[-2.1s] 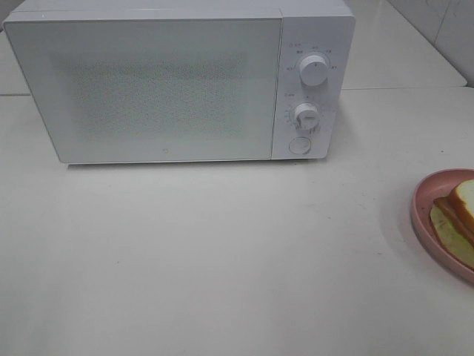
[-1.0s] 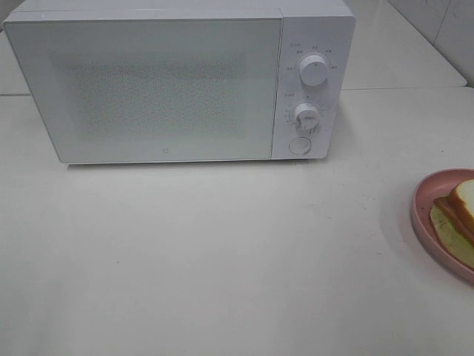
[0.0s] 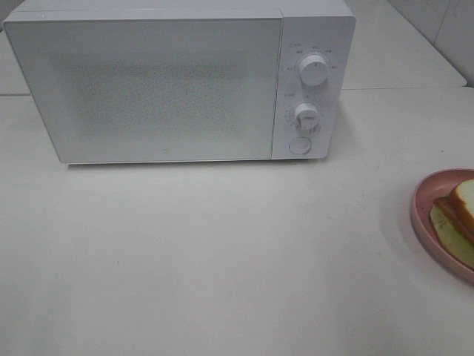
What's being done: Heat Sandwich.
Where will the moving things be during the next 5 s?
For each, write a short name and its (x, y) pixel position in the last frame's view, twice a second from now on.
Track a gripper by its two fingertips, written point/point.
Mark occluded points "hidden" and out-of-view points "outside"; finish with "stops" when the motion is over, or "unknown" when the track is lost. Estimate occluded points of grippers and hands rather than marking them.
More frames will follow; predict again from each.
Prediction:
black robot gripper: outside (452, 111)/(453, 96) (414, 99)/(417, 85) (392, 107)/(396, 93) (368, 118)/(372, 103) (335, 137)/(339, 127) (311, 159)/(317, 154) (317, 157)/(321, 152) (329, 146)/(330, 139) (327, 153)/(327, 146) (322, 165)/(322, 158)

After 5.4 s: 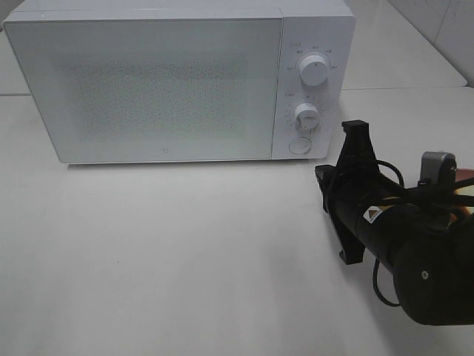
white microwave door: (153, 90) (153, 90) (153, 90) (153, 90) (153, 90) (153, 90) (151, 96) (118, 133) (87, 163) (78, 171) (78, 171)
black robot gripper: (318, 174)/(318, 167) (308, 166)/(308, 159) (298, 157)/(298, 152) (297, 152)/(297, 146) (295, 148)/(295, 143) (295, 147)/(295, 142) (296, 146)/(296, 141) (296, 145)/(296, 140) (297, 145)/(297, 140) (297, 139)/(297, 134) (294, 158)/(294, 152)

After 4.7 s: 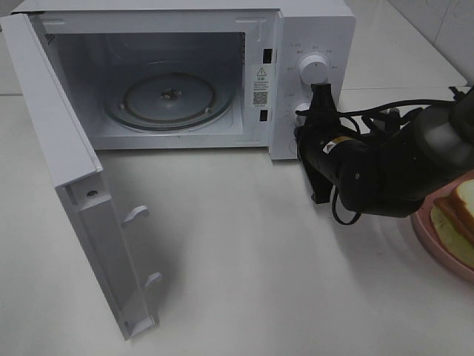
black robot gripper: (297, 135)/(297, 130) (296, 165)/(295, 160) (307, 191)/(306, 185) (341, 232)/(356, 227) (380, 253)/(414, 250) (398, 236)/(430, 222) (407, 231)/(442, 219) (403, 247)/(434, 231) (404, 255)/(433, 233) (414, 252)/(439, 231) (424, 249)/(445, 229)

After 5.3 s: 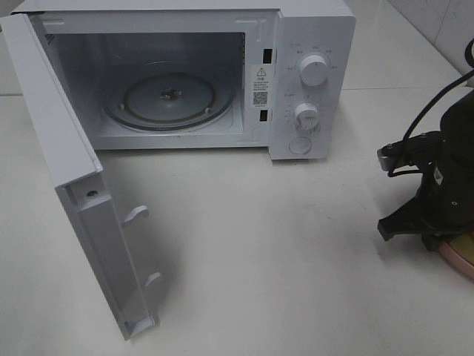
pink plate with sandwich: (473, 224) (473, 224) (473, 224) (473, 224) (473, 224) (471, 224) (470, 211) (466, 200) (440, 193) (406, 187) (363, 186)
black robot gripper: (430, 248)/(449, 228) (430, 248)/(444, 231) (432, 250)/(444, 235) (434, 252)/(443, 238) (435, 254)/(442, 241) (431, 259)/(438, 244) (431, 249)/(437, 236) (431, 241)/(437, 229) (419, 239)/(425, 227) (402, 241)/(406, 229) (376, 244)/(380, 232)

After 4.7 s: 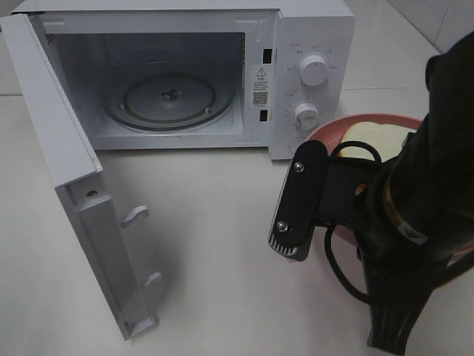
pink plate with sandwich: (393, 185) (346, 185) (304, 182) (285, 187) (267, 192) (260, 192) (255, 186) (242, 181) (220, 174) (198, 162) (183, 149)
black robot gripper: (395, 241)/(398, 229) (365, 242)/(369, 230) (337, 239)/(341, 226) (328, 238)/(332, 226) (320, 238)/(324, 225) (320, 231)/(323, 219) (318, 222)/(321, 209) (303, 214)/(307, 203) (273, 205)/(277, 194) (246, 190)/(249, 180) (227, 173)/(230, 164)

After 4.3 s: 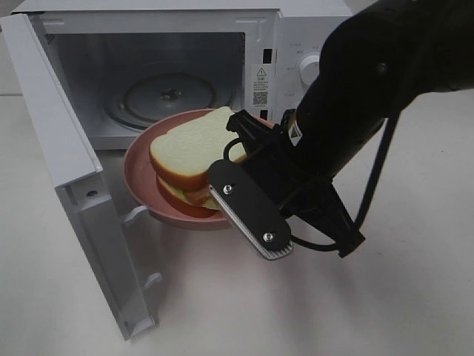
pink plate with sandwich: (204, 168) (189, 154) (174, 141) (159, 127) (152, 118) (154, 112) (160, 105) (165, 98) (169, 93) (171, 96) (170, 91)
black robot gripper: (253, 197)/(257, 186) (234, 180)/(238, 170) (215, 163)/(218, 155) (197, 146)/(200, 138) (186, 137)/(189, 129) (180, 130)/(182, 123) (178, 124)/(180, 118) (177, 119)/(178, 112) (178, 115)/(180, 108) (179, 117)/(181, 109) (176, 119)/(179, 102)

